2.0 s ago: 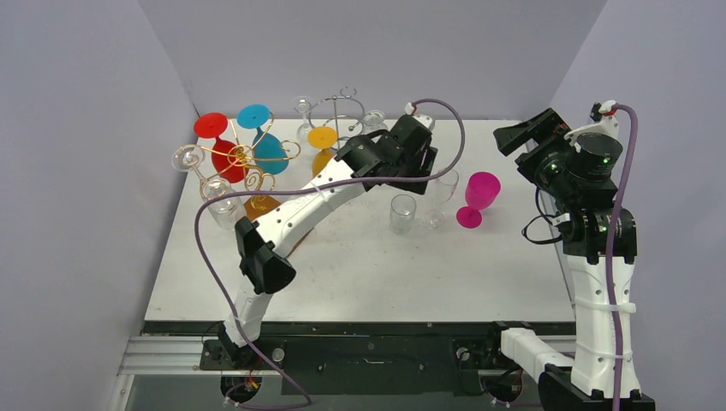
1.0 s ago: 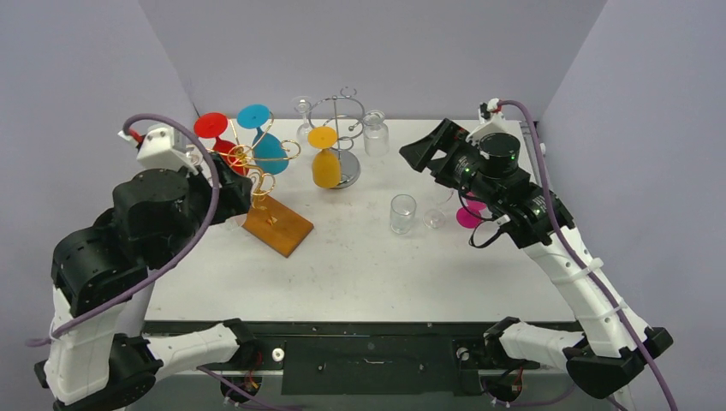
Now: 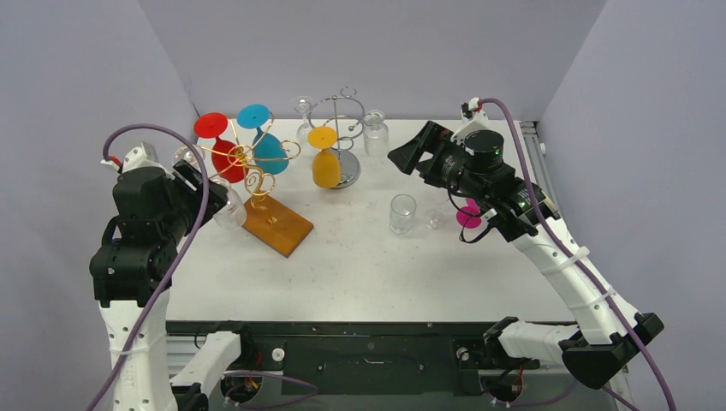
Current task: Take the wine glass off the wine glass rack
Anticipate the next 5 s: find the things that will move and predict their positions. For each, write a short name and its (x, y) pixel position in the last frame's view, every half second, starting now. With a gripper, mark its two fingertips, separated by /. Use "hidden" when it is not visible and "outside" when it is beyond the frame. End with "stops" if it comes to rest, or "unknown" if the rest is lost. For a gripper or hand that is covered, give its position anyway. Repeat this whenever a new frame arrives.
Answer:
robot's left gripper: (204, 204)/(223, 188) (208, 201)/(219, 188) (210, 198)/(217, 188) (211, 197)/(216, 190) (216, 198)/(221, 191) (215, 201)/(220, 193) (211, 200)/(216, 191) (211, 198)/(213, 193) (209, 193)/(211, 190) (208, 193)/(210, 190) (204, 196)/(205, 194)

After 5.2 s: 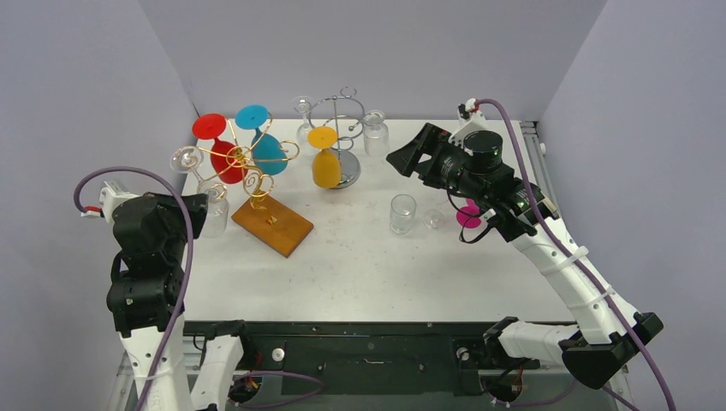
clear short-stemmed goblet: (212, 208) (212, 208) (211, 208) (210, 208) (212, 207) (217, 206) (221, 203) stops
robot's left gripper: (203, 196)/(204, 194) (200, 191)/(200, 189) (198, 192)/(198, 190) (194, 192)/(194, 189) (191, 189)/(192, 187) (198, 187)/(198, 185) (207, 187)/(207, 185) (214, 184)/(215, 181) (217, 187)/(218, 183) stops

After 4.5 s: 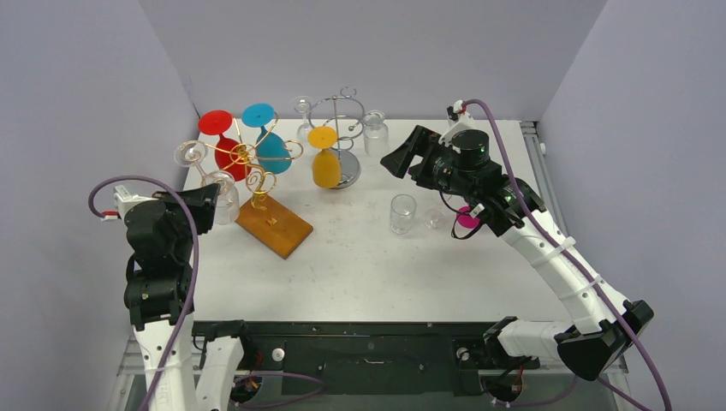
clear short-stemmed goblet: (222, 198) (221, 201) (220, 204) (218, 208) (216, 207) (213, 207) (210, 206) (209, 200) (213, 194) (219, 191) (227, 190)
robot's left gripper: (217, 186)/(217, 184) (216, 190)/(216, 188) (214, 194)/(214, 192) (211, 197)/(211, 194) (207, 196)/(207, 193) (205, 195)/(205, 192) (201, 193)/(200, 191) (199, 187)/(199, 184) (204, 181)/(204, 179) (210, 176)/(210, 173) (218, 175)/(219, 173)

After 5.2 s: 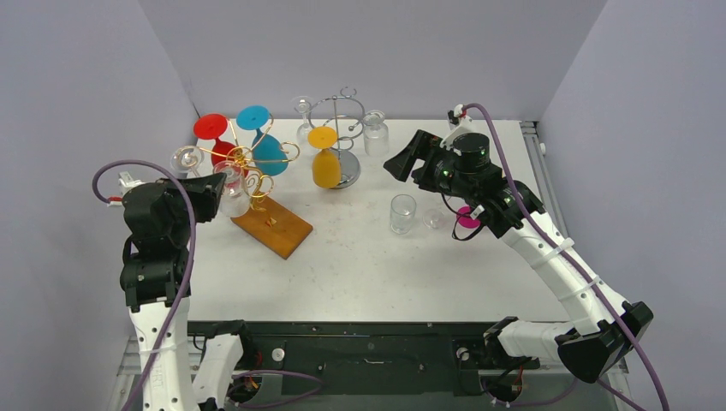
clear short-stemmed goblet: (231, 190) (238, 200) (245, 211) (259, 220) (284, 217) (319, 182) (352, 144) (374, 130) (383, 124) (397, 123) (426, 126)
robot's left gripper: (222, 176)/(222, 173) (227, 185)/(227, 183) (234, 197)/(234, 195) (253, 210)/(254, 208) (278, 208)/(278, 206) (318, 162)/(318, 160) (340, 127)/(340, 125) (357, 116)/(357, 114) (363, 106)/(362, 104) (364, 109)/(361, 103) (367, 146)/(364, 119)
robot's right gripper: (386, 164)/(412, 172) (386, 164)/(412, 172) (384, 165)/(410, 173) (384, 166)/(410, 173) (386, 164)/(411, 172) (382, 163)/(405, 170) (390, 147)/(397, 151) (388, 141)/(389, 147) (395, 131)/(384, 133) (403, 128)/(400, 127) (427, 123)/(427, 124)

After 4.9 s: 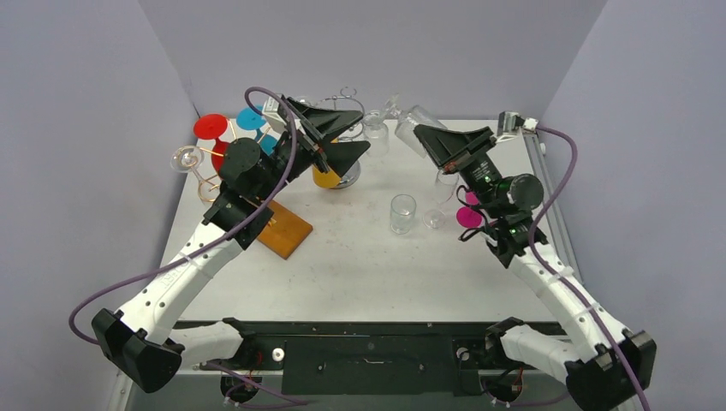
clear short-stemmed goblet: (413, 126) (510, 129) (535, 179) (523, 200) (518, 206) stops
robot's left gripper: (368, 142)/(362, 113) (361, 169)/(378, 155) (349, 189)/(376, 189) (338, 197)/(364, 201) (337, 199)/(364, 204) (337, 199)/(364, 204) (339, 199)/(366, 203) (318, 174)/(350, 176) (198, 152)/(236, 130) (167, 171)/(188, 144) (169, 183)/(175, 164)
robot's right gripper: (418, 125)/(418, 126) (502, 123)/(506, 126) (528, 171)/(532, 174) (513, 196)/(517, 199) (509, 199)/(513, 201) (509, 193)/(515, 197) (516, 181)/(529, 190) (521, 147)/(545, 165) (448, 145)/(475, 158) (426, 158)/(452, 167) (425, 160)/(450, 168)

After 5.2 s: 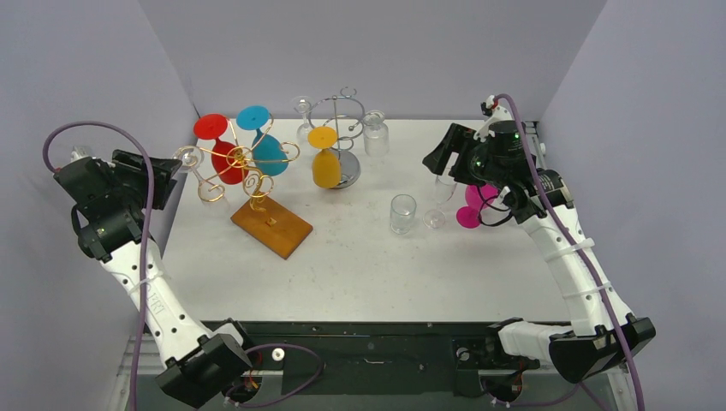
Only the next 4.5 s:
clear slender wine flute: (200, 183) (202, 182) (203, 182) (202, 183) (200, 184) (196, 178) (194, 174) (192, 170) (189, 170) (187, 166)
robot's left gripper: (174, 178)/(178, 162) (178, 164)/(179, 156) (180, 162)/(180, 159) (184, 167)/(184, 159) (187, 170)/(187, 164) (189, 167)/(189, 165) (189, 164)/(189, 162) (185, 157)/(185, 155) (181, 158)/(180, 156) (178, 152)/(178, 151)

